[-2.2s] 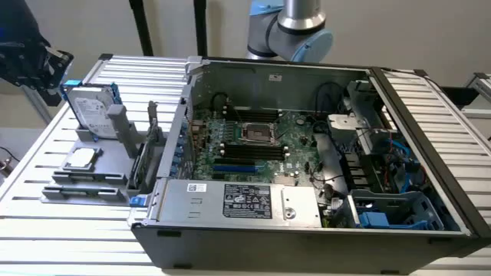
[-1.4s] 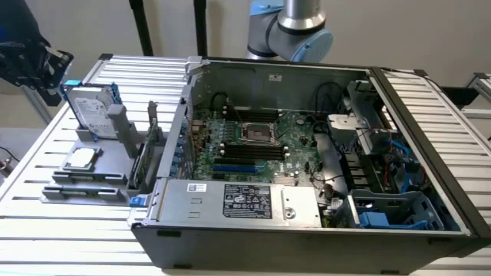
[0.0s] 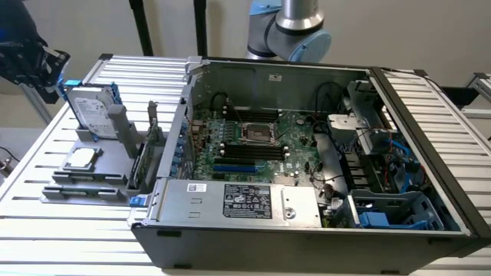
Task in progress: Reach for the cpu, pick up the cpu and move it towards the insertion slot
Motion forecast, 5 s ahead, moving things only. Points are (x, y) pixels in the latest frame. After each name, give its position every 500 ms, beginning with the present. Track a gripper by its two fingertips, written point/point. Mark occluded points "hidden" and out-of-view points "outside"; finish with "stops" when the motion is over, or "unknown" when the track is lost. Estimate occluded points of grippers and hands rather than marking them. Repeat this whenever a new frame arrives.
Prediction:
black two-finger gripper: (51, 102)/(56, 101) (51, 102)/(56, 101) (49, 101)/(57, 100) (47, 100)/(58, 100) (41, 100)/(64, 101) (37, 103)/(70, 104) (39, 107)/(73, 107) (41, 111)/(75, 111) (42, 115)/(76, 116) (44, 119)/(77, 120) (45, 124)/(78, 125)

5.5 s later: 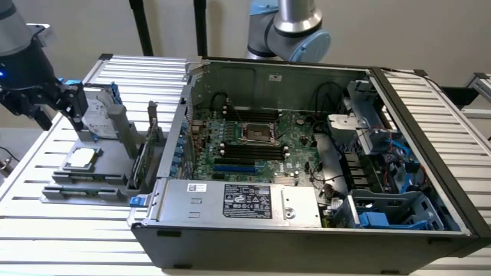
black two-finger gripper: (47, 128)/(79, 130) (49, 132)/(81, 133) (51, 136)/(82, 137) (53, 140)/(84, 140) (55, 142)/(86, 143) (58, 145)/(87, 146) (59, 148)/(89, 149) (61, 151)/(91, 152) (63, 154)/(92, 154) stops

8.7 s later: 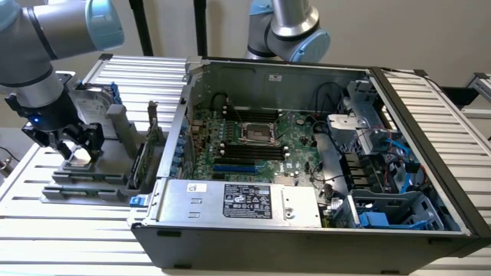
silver square CPU: (81, 158) (81, 157) (81, 157) (81, 157) (78, 151) (75, 145) (72, 139) (69, 133) (68, 125) (71, 117) (77, 110)
black two-finger gripper: (68, 157)/(95, 158) (68, 157)/(94, 158) (69, 157)/(93, 158) (70, 157)/(92, 158) (67, 152)/(90, 153) (64, 146)/(87, 147) (60, 140)/(85, 141) (57, 133)/(82, 135) (56, 126)/(82, 128) (58, 118)/(85, 119) (64, 111)/(92, 112)

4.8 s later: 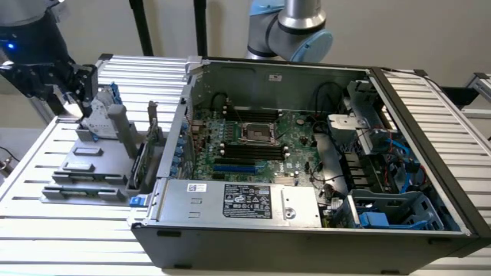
silver square CPU: (73, 112) (83, 107) (94, 102) (104, 97) (115, 92) (128, 89) (140, 86) (154, 84) (167, 82) (181, 81) (195, 80)
black two-finger gripper: (60, 113)/(87, 114) (70, 108)/(98, 109) (80, 103)/(109, 104) (91, 98)/(120, 99) (101, 93)/(131, 94) (114, 89)/(144, 91) (126, 86)/(156, 87) (139, 84)/(170, 86) (152, 83)/(183, 84) (166, 82)/(196, 84) (179, 82)/(209, 84)

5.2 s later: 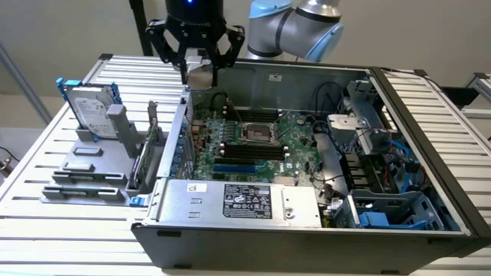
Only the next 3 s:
silver square CPU: (200, 80) (210, 79) (220, 78) (230, 78) (240, 77) (248, 76) (255, 75)
black two-finger gripper: (185, 82)/(215, 84) (196, 81)/(225, 83) (206, 80)/(235, 82) (217, 79)/(244, 81) (227, 78)/(254, 80) (235, 78)/(261, 79) (242, 77)/(268, 79)

